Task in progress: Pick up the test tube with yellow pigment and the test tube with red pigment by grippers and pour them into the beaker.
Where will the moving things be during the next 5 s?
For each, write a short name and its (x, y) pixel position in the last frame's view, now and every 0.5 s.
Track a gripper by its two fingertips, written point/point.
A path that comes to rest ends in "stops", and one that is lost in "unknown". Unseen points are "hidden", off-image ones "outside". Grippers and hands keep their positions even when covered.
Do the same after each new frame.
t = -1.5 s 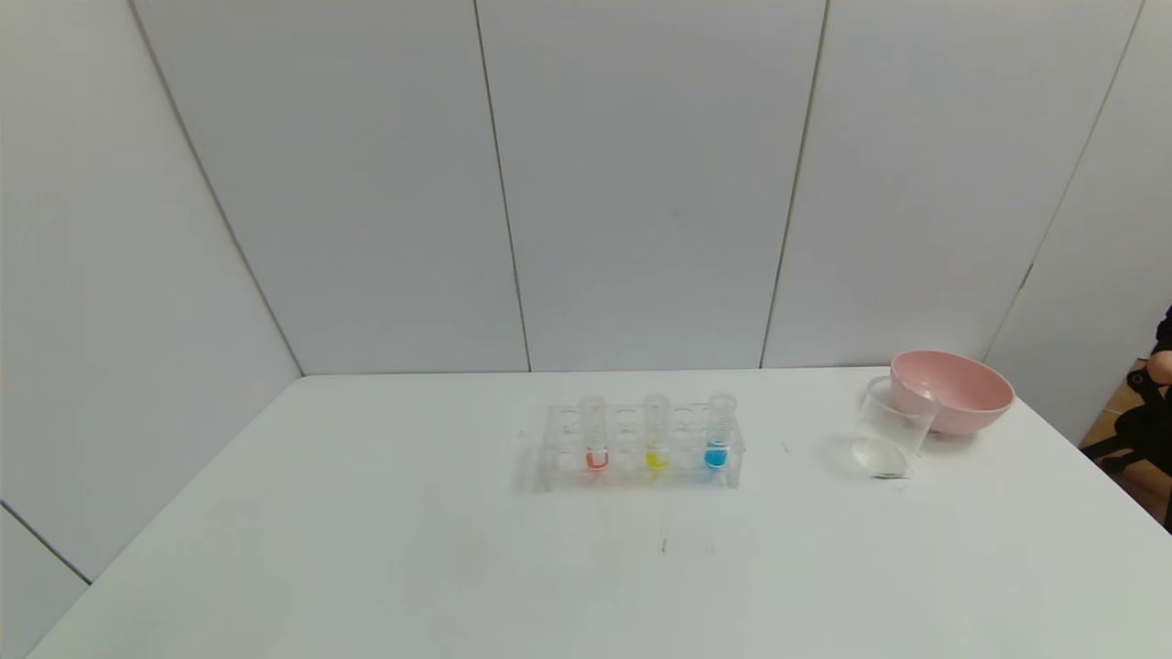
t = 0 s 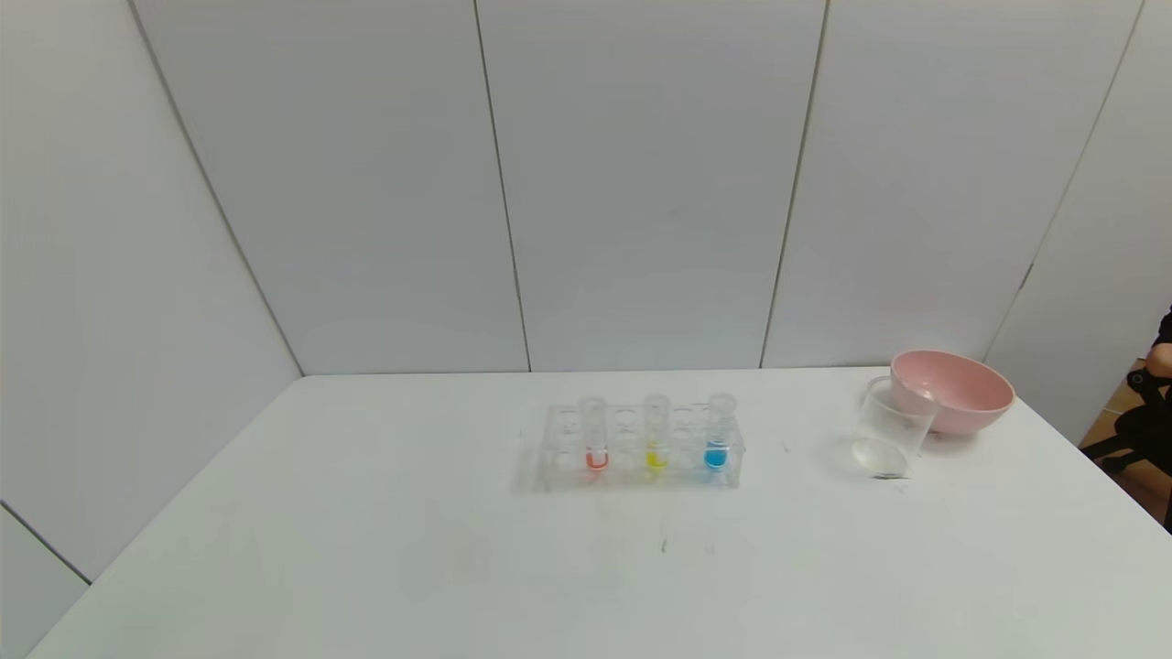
robot's right gripper: outside (984, 495)/outside (1091, 488)/outside (856, 451)/(960, 439) (676, 448)/(777, 437) (571, 458)/(666, 442) (539, 453)/(627, 439) (548, 435)/(629, 425) (553, 419)/(630, 413) (562, 415)/(628, 409) (585, 417)/(606, 415)

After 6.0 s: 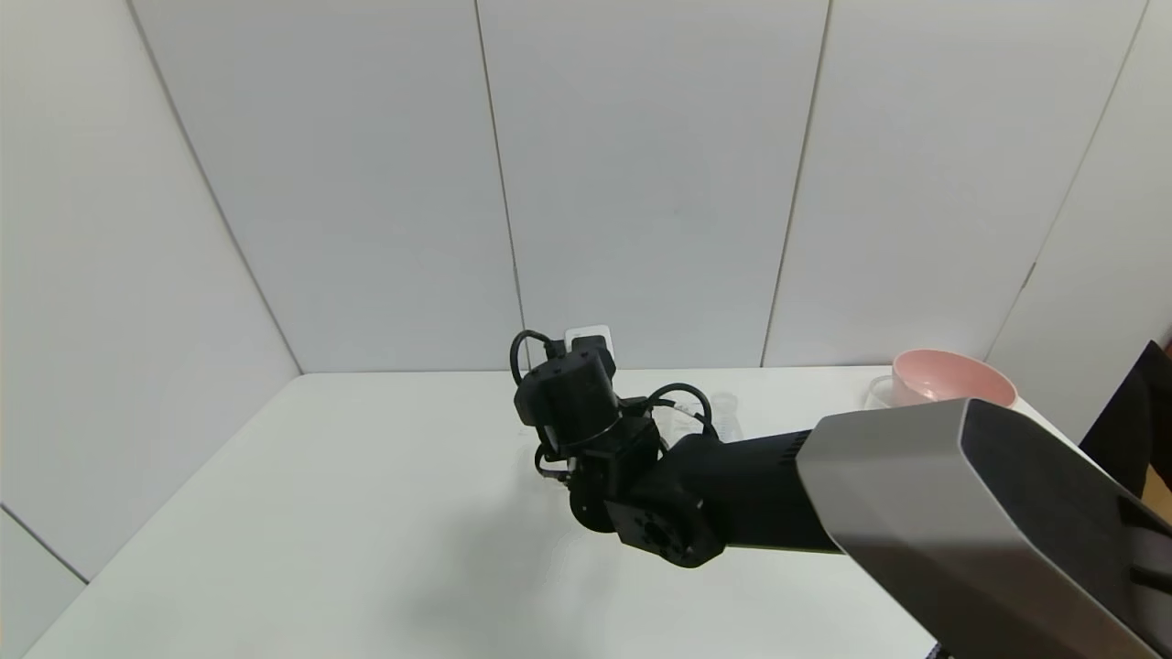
test tube with red pigment: hidden hidden hidden (705, 483) (866, 483) (946, 443) (1013, 407) (1002, 395) (1002, 383) (1005, 378) (992, 386)
robot's right gripper: (583, 401)/(604, 398) (593, 366)/(616, 364) (611, 398)/(636, 393) (689, 469)/(712, 456) (850, 469)/(866, 454) (947, 424)/(961, 410) (998, 402)/(1010, 386) (981, 398)/(991, 382) (980, 380)/(989, 365) (976, 373)/(984, 357) (957, 387)/(964, 371)

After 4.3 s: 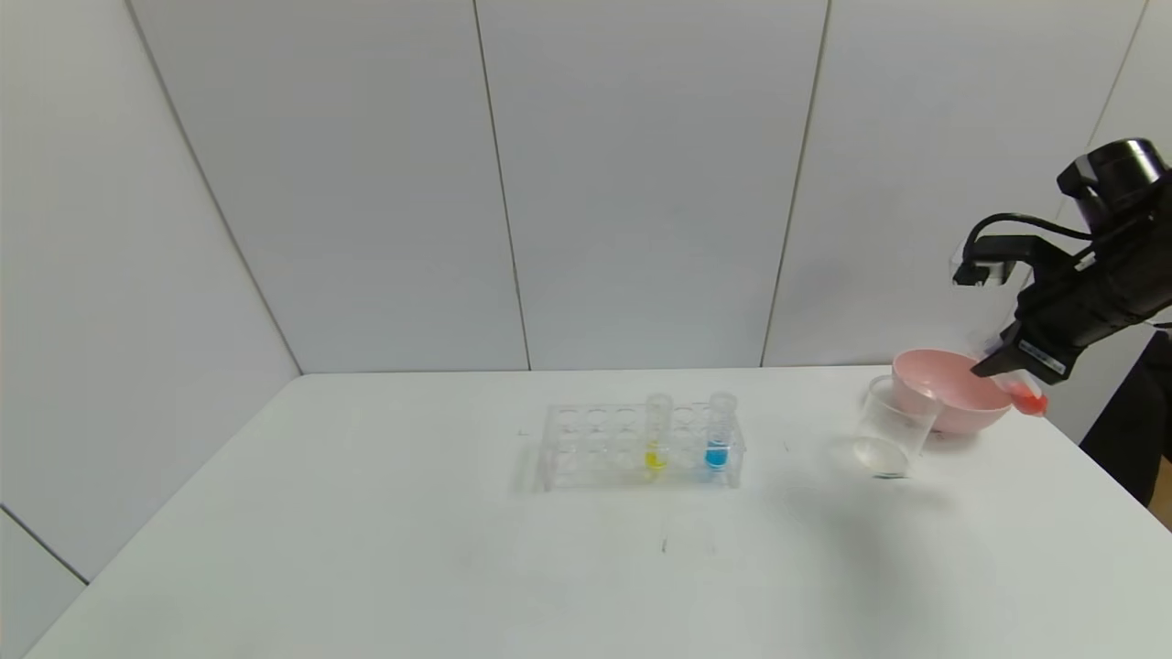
test tube with red pigment: (1009, 375) (996, 383) (986, 389) (990, 385) (984, 384) (987, 383) (987, 383) (979, 386) (973, 382) (976, 377) (974, 372)
robot's right gripper: (980, 371)/(988, 356) (960, 382)/(968, 367) (961, 391)/(968, 375) (962, 385)/(969, 368) (956, 389)/(960, 371) (967, 386)/(970, 367) (960, 386)/(962, 367) (954, 392)/(955, 372) (951, 388)/(952, 368) (955, 384)/(955, 363) (963, 381)/(962, 360)

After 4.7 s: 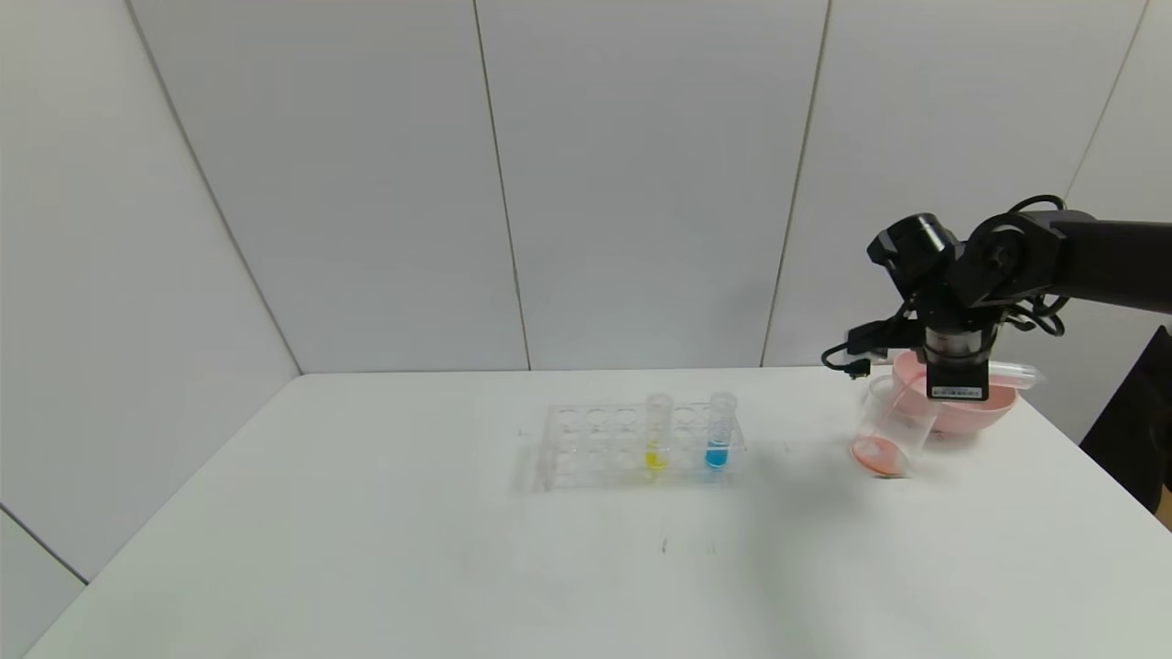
test tube with red pigment: (978, 375) (973, 370) (967, 365) (966, 360) (977, 357) (985, 348) (990, 336) (993, 335) (975, 360) (961, 374) (953, 375)
robot's right gripper: (958, 382)/(957, 362) (971, 378)/(969, 357) (970, 374)/(968, 353) (934, 365)/(938, 345) (932, 342)/(945, 329) (971, 314)/(990, 307) (981, 307)/(1004, 305) (986, 315)/(1007, 314) (973, 343)/(993, 342) (970, 346)/(989, 346) (951, 340)/(1004, 341)

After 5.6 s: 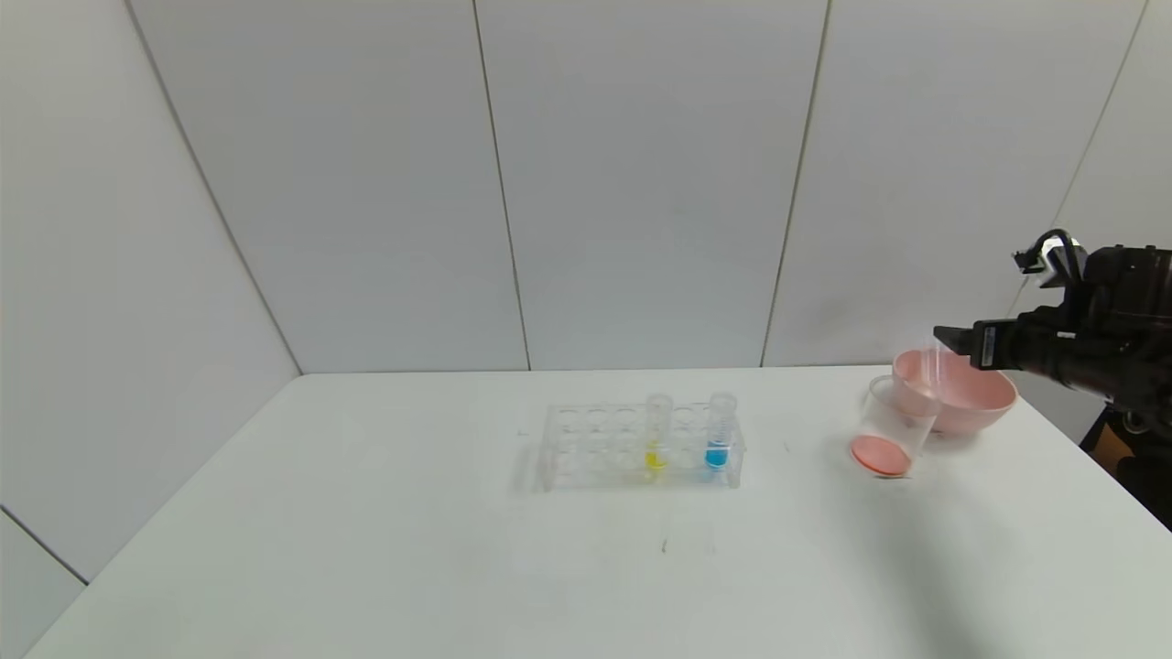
robot's right gripper: (940, 332)/(1014, 328) (911, 323)/(1006, 319) (877, 390)/(988, 388) (820, 449)/(930, 449) (764, 462)/(870, 464) (669, 452)/(767, 454) (632, 466)/(724, 463) (619, 461)/(705, 454) (621, 439)/(703, 432) (622, 424)/(700, 418) (625, 417)/(702, 413)

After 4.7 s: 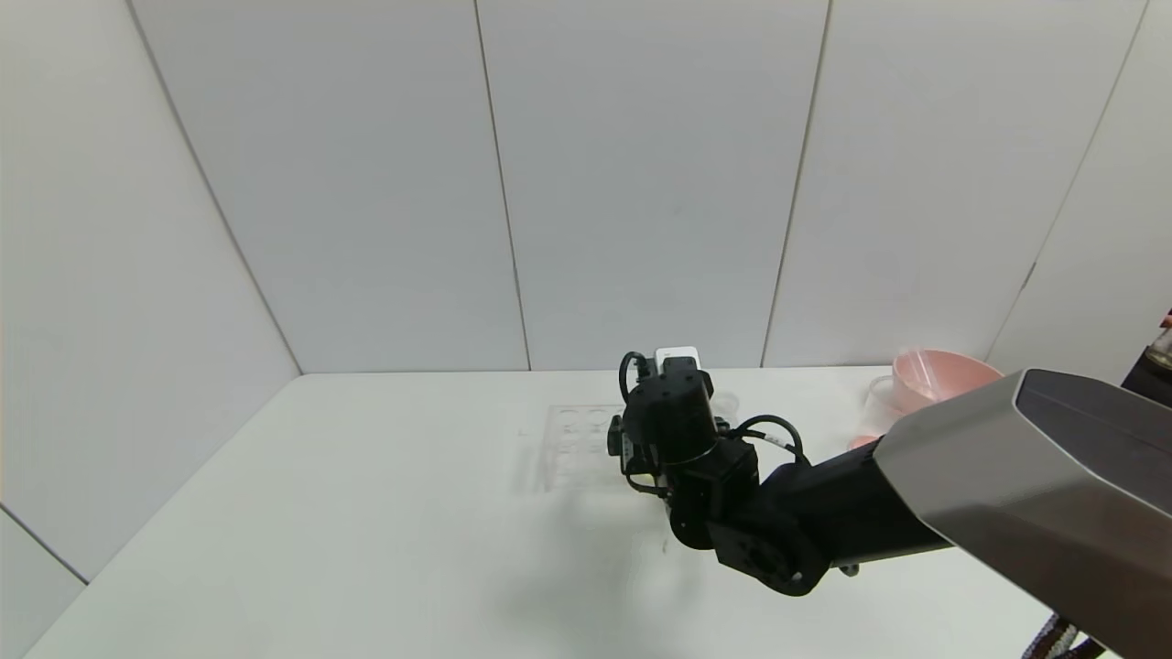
test tube with yellow pigment: hidden hidden hidden hidden hidden hidden hidden (727, 431) (862, 450) (933, 434) (1003, 418)
robot's right gripper: (624, 418)/(701, 413) (626, 418)/(702, 414) (641, 417)/(684, 415) (651, 416)/(671, 415) (651, 416)/(671, 414) (654, 378)/(675, 376) (662, 363)/(684, 359) (712, 415)/(733, 407) (853, 433)/(873, 423) (970, 413)/(989, 402) (994, 401)/(1010, 389)

